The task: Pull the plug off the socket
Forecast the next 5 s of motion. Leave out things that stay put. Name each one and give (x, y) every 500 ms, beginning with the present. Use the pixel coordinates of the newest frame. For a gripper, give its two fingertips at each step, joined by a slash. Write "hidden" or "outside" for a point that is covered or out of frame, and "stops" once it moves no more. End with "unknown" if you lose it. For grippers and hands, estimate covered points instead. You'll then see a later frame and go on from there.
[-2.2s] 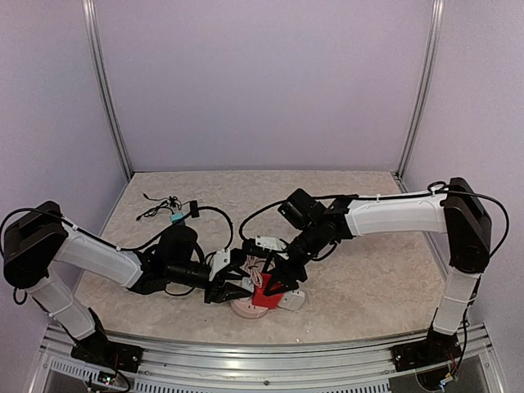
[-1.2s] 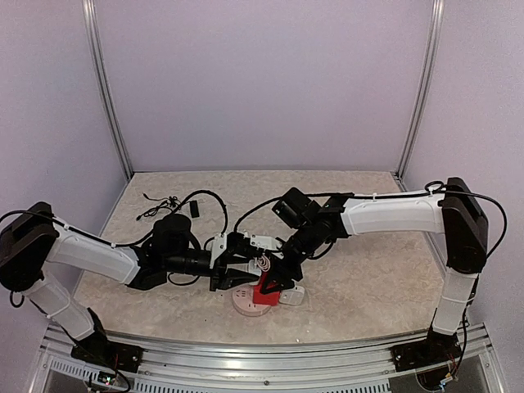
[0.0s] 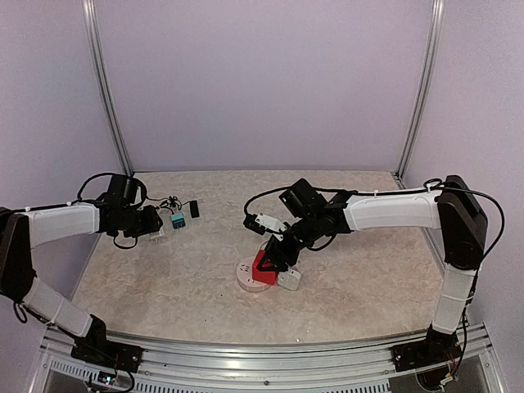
red cube adapter: (265, 268) (265, 261) (267, 258) (269, 255) (269, 255) (269, 255) (266, 240) (263, 226) (260, 226) (253, 228) (252, 228)
flat white plug adapter: (289, 279) (288, 274) (288, 271) (289, 268) (289, 268) (289, 268) (270, 255) (251, 242) (247, 241) (237, 242) (236, 242)
round pink power socket with cord: (255, 274) (256, 268) (258, 264) (260, 261) (260, 261) (260, 261) (262, 247) (264, 232) stops
robot's left gripper: (148, 226)/(160, 222) (154, 232)/(165, 227) (148, 212)/(176, 204) (176, 215)/(205, 219) (221, 262)/(250, 275) (233, 270)/(261, 284) (228, 261)/(256, 270) (223, 238)/(250, 242) (218, 236)/(242, 239) (193, 242)/(216, 244) (215, 246)/(229, 256)
robot's right gripper: (260, 267)/(267, 253) (260, 261)/(268, 247) (263, 249)/(280, 228) (282, 202)/(302, 191) (296, 214)/(310, 210) (274, 217)/(286, 213) (276, 233)/(285, 228) (291, 248)/(300, 243) (288, 260)/(297, 256) (282, 241)/(297, 231) (252, 226)/(271, 212)

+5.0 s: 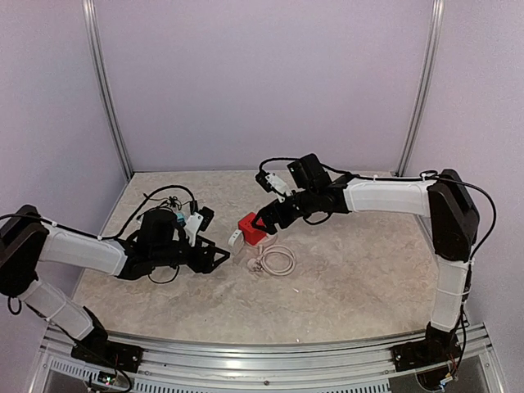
flat white plug adapter: (236, 242) (236, 242) (235, 241) (236, 240) (234, 246) (230, 254) (227, 249) (226, 247) (228, 253) (231, 258) (232, 257)
robot's left gripper: (214, 245)/(229, 255) (225, 239)/(237, 248) (230, 239)/(237, 243) (231, 239)/(235, 241) (228, 241)/(232, 243) (223, 253)/(227, 256) (220, 247)/(223, 250) (217, 243)/(218, 248) (221, 252)/(221, 257) (223, 254)/(223, 259) (224, 255)/(224, 260)
robot's right gripper: (253, 224)/(272, 211) (248, 226)/(266, 214) (246, 230)/(264, 218) (248, 231)/(262, 221) (246, 233)/(260, 223) (247, 233)/(260, 223) (248, 228)/(268, 213) (264, 221)/(277, 204) (257, 237)/(265, 218) (249, 247)/(255, 226) (247, 241)/(257, 220)

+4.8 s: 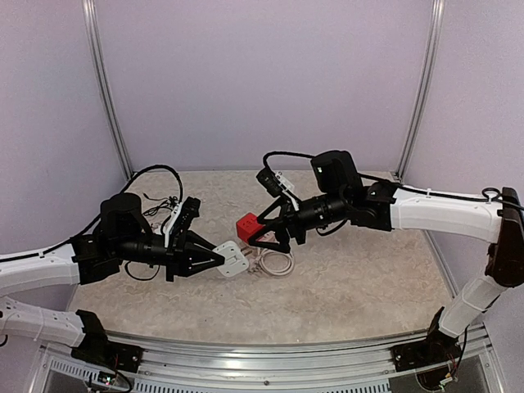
robot's right gripper: (249, 242)/(257, 221) (248, 246)/(257, 225) (248, 248)/(255, 227) (245, 256)/(249, 234) (240, 257)/(245, 236) (238, 259)/(241, 240) (242, 269)/(240, 248) (239, 264)/(237, 244) (237, 265)/(234, 247) (237, 263)/(234, 245) (235, 258)/(233, 241)

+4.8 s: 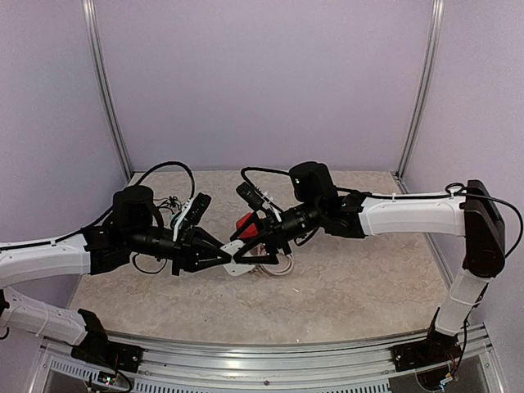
red cube adapter: (250, 228) (250, 228) (250, 228) (250, 228) (250, 228) (250, 228) (251, 228) (250, 232) (247, 244) (249, 257) (255, 263)
flat white plug adapter: (237, 257) (235, 253) (200, 230) (198, 238) (196, 241) (196, 242) (196, 242) (196, 242) (196, 242) hidden hidden
round pink power socket with cord: (259, 234) (259, 234) (259, 234) (259, 234) (259, 234) (259, 234) (259, 234) (258, 237) (256, 247) (259, 262) (266, 270)
robot's left gripper: (230, 253)/(230, 258) (228, 248)/(228, 252) (193, 230)/(195, 229) (192, 238)/(195, 235) (187, 235)/(209, 230) (220, 205)/(246, 215) (237, 219)/(259, 231) (245, 223)/(260, 233) (235, 239)/(250, 252) (242, 251)/(255, 265) (247, 256)/(258, 271)
robot's right gripper: (236, 258)/(232, 240) (234, 257)/(235, 239) (248, 220)/(261, 197) (284, 206)/(296, 199) (287, 209)/(301, 200) (312, 207)/(327, 192) (309, 210)/(329, 199) (305, 216)/(325, 210) (295, 233)/(313, 232) (284, 247)/(290, 248) (270, 255)/(272, 256)

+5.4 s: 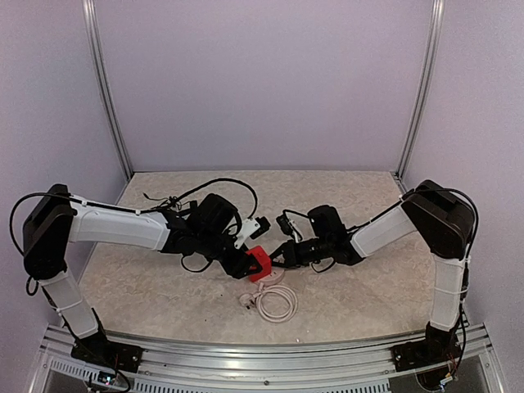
red cube adapter: (257, 264) (256, 262) (256, 261) (257, 260) (260, 258) (261, 249) (231, 233) (187, 248) (169, 254) (165, 257) (165, 257)
robot's left gripper: (249, 255)/(261, 270) (249, 254)/(260, 270) (248, 253)/(260, 267) (247, 251)/(259, 265) (247, 249)/(259, 262) (257, 239)/(268, 255) (213, 211)/(227, 218) (165, 246)/(178, 241) (158, 257)/(169, 248) (148, 257)/(162, 243) (142, 254)/(156, 241)

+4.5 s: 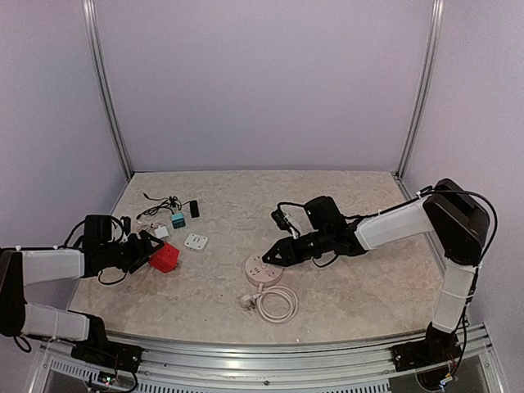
round pink power socket with cord: (264, 270) (264, 270) (264, 270) (264, 270) (264, 270) (264, 270) (276, 264) (326, 235) (359, 216) stops
robot's left gripper: (148, 257)/(162, 243) (142, 254)/(156, 241) (154, 252)/(164, 246) (150, 254)/(157, 248) (150, 238)/(171, 227) (156, 232)/(180, 223) (156, 231)/(180, 223) (158, 233)/(183, 225) (168, 220)/(192, 212) (186, 192)/(210, 187) (192, 237)/(218, 235)
robot's right gripper: (264, 259)/(271, 258) (265, 258)/(272, 256) (265, 258)/(271, 256) (265, 258)/(272, 256) (262, 264)/(269, 261) (246, 286)/(254, 278) (261, 279)/(269, 272) (318, 229)/(327, 227) (338, 220)/(350, 219) (330, 194)/(353, 189) (311, 240)/(332, 230)

